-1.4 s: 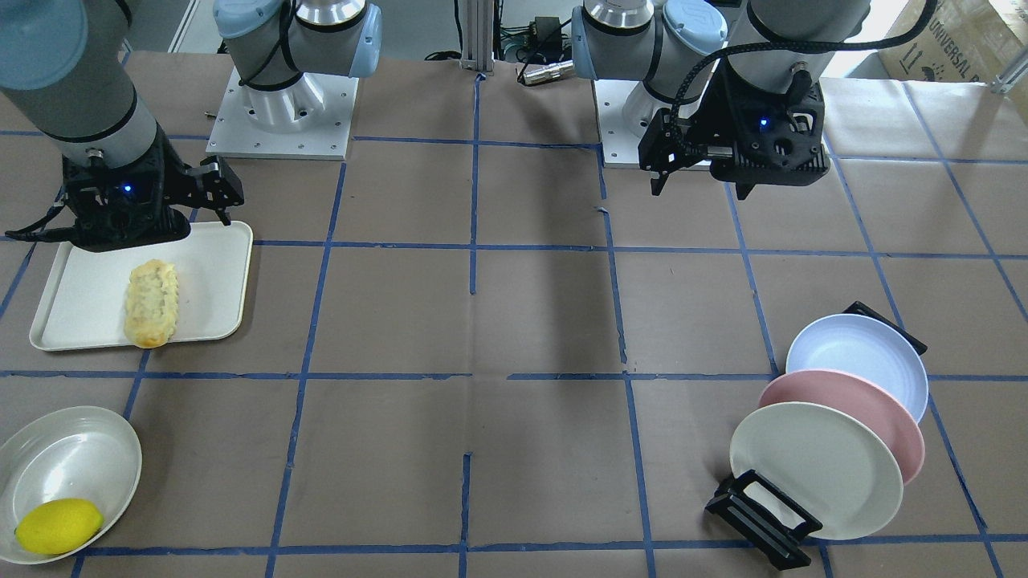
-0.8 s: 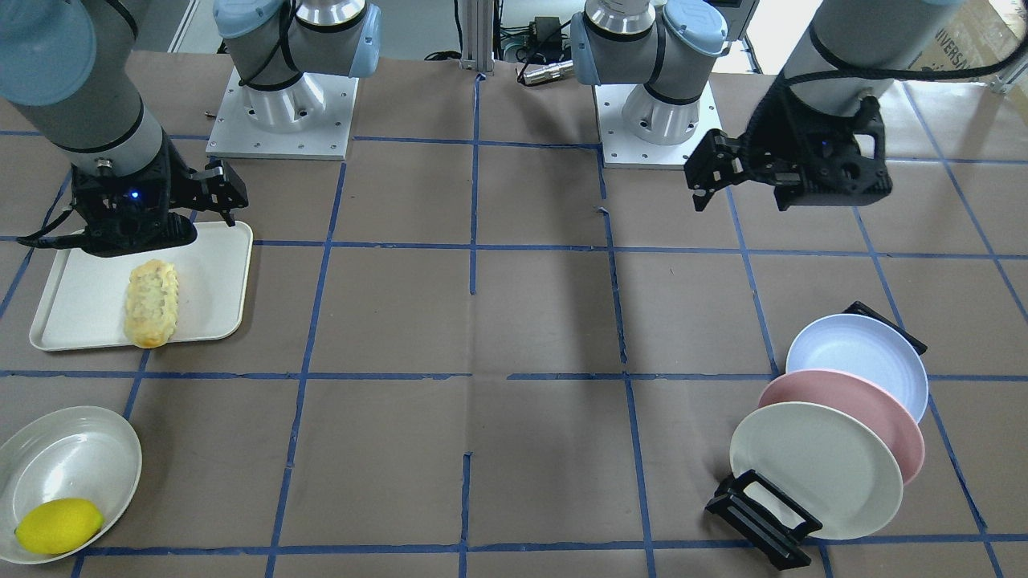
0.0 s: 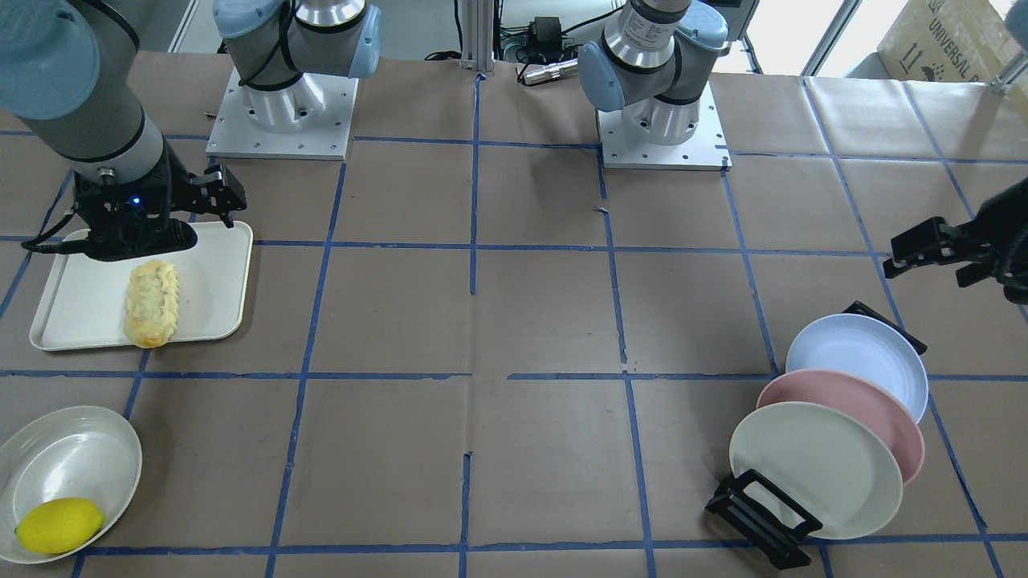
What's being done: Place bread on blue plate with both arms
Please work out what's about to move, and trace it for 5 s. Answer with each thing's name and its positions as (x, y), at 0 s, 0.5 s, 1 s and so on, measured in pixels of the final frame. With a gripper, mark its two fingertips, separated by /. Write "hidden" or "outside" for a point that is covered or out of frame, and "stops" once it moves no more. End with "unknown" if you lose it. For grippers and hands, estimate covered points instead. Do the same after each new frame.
blue plate: (858, 371) (858, 371) (858, 371) (858, 371) (860, 371) (861, 371) (839, 325) (817, 279) (776, 249) (660, 283) (545, 317)
robot's left gripper: (955, 281)/(888, 273) (1002, 352)/(944, 338) (966, 395)/(918, 380) (933, 394)/(895, 381) (909, 390)/(895, 385) (915, 389)/(911, 388) (929, 361)/(925, 360) (925, 298)/(922, 297) (840, 250)/(836, 249) (698, 268)/(693, 267) (587, 326)/(583, 324)

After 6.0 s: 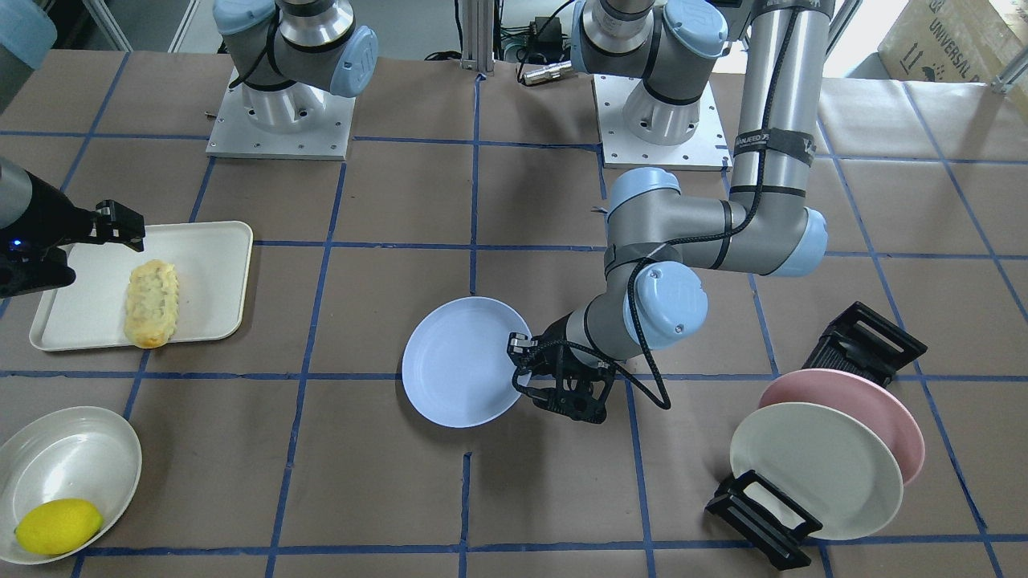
long yellow bread: (151, 303) (151, 303) (151, 303) (151, 303) (153, 299) (173, 293) (245, 287) (334, 322) (422, 358) (443, 368) (428, 363)
robot's left gripper: (524, 370)/(520, 369) (528, 375)/(510, 370) (601, 353)/(545, 342) (691, 269)/(621, 263) (744, 226)/(667, 223) (753, 216)/(674, 213) (757, 215)/(678, 212) (752, 234)/(675, 231) (753, 231)/(675, 229) (749, 234)/(672, 232) (752, 224)/(676, 222)
robot's right gripper: (137, 246)/(66, 259) (135, 272)/(70, 285) (175, 276)/(117, 290) (184, 283)/(127, 298) (181, 297)/(134, 310) (174, 273)/(155, 278) (258, 262)/(250, 264) (408, 317)/(400, 318) (457, 344)/(446, 347) (471, 346)/(414, 357) (429, 362)/(364, 371)

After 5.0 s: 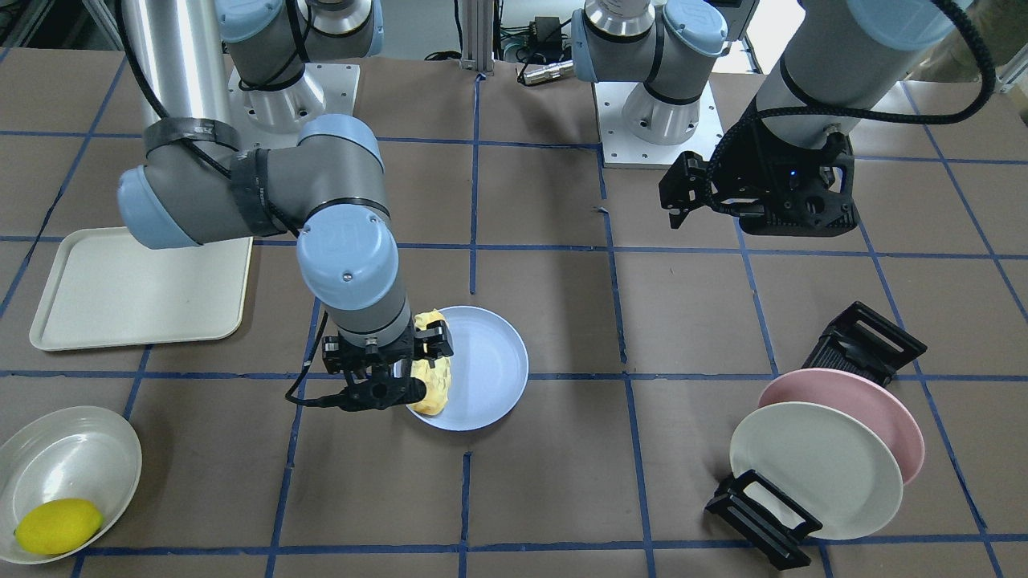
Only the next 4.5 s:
robot's right gripper: (428, 362)/(363, 371) (339, 339)/(265, 343) (270, 264)/(192, 262) (279, 228)/(202, 230) (283, 212)/(207, 209) (305, 206)/(231, 208) (305, 207)/(231, 211) (303, 207)/(229, 212) (300, 207)/(225, 213) (291, 207)/(215, 212)

